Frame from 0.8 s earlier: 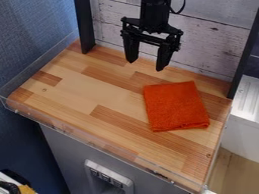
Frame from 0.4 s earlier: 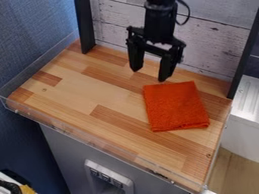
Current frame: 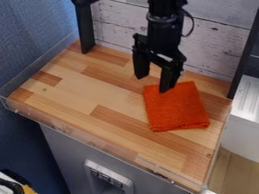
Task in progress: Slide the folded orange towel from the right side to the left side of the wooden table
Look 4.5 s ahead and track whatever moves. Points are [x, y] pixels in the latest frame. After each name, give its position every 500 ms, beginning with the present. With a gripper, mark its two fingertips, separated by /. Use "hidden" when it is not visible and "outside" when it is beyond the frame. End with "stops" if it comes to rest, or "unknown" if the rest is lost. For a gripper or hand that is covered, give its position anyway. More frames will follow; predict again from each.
folded orange towel: [175, 107] [175, 107] [175, 107] [175, 107] [175, 107] [175, 107] [155, 104] [129, 101] [102, 96] [75, 91]
black robot gripper: [141, 78]/[164, 92] [153, 88]/[172, 106] [171, 90]/[187, 111] [184, 92]/[194, 104] [191, 102]/[196, 106] [191, 109]/[194, 110] [169, 109]/[171, 110] [141, 106]/[144, 108] [114, 97]/[117, 98] [87, 88]/[90, 89]

